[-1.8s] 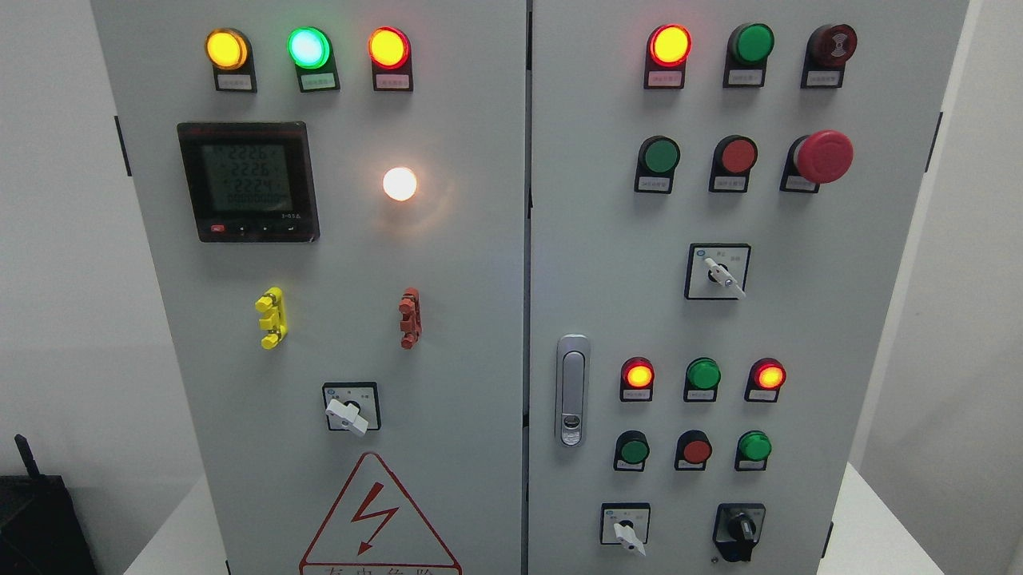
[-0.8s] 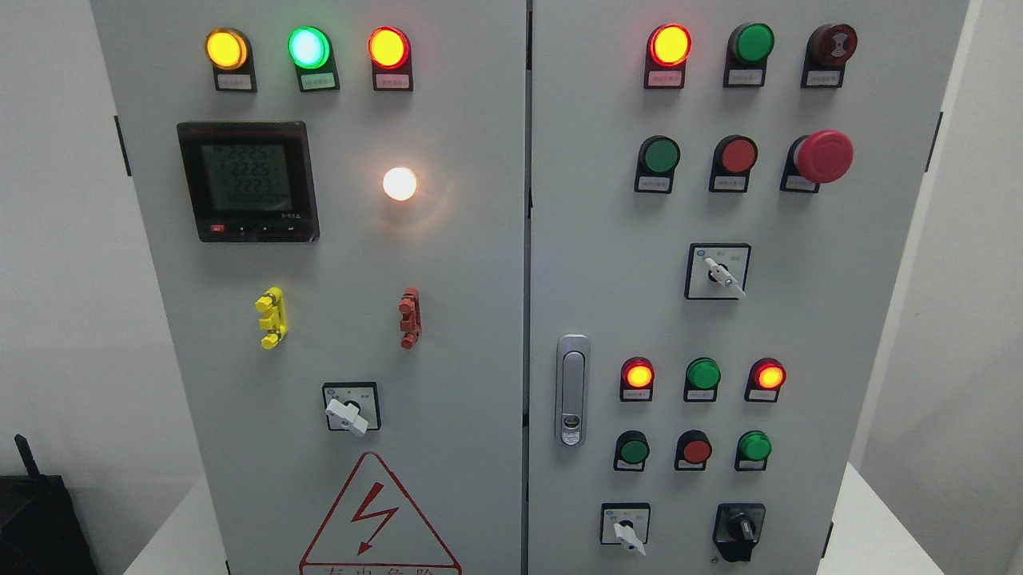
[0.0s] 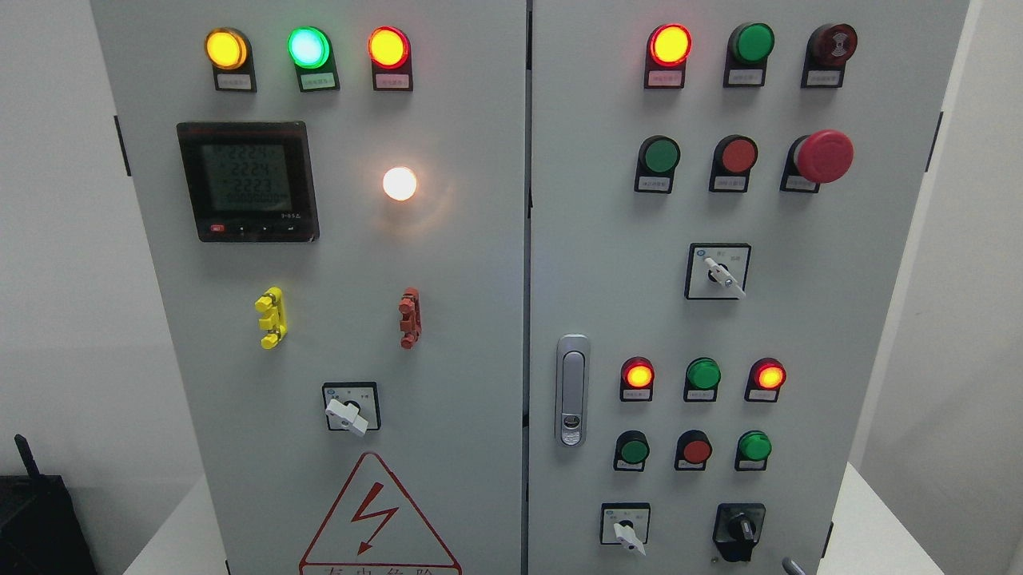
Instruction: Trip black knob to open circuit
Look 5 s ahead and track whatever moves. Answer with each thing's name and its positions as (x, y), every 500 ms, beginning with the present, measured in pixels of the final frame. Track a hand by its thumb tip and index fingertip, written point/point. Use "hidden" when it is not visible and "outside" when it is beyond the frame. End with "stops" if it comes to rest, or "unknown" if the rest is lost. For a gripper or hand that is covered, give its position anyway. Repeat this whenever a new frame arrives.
robot hand: (783, 573)/(786, 562) (774, 573)/(777, 556) (763, 573)/(767, 553) (756, 573)/(760, 551) (754, 573)/(757, 551) (751, 573)/(755, 551) (749, 573)/(752, 551) (746, 573)/(749, 551) (743, 573)/(746, 551) stops

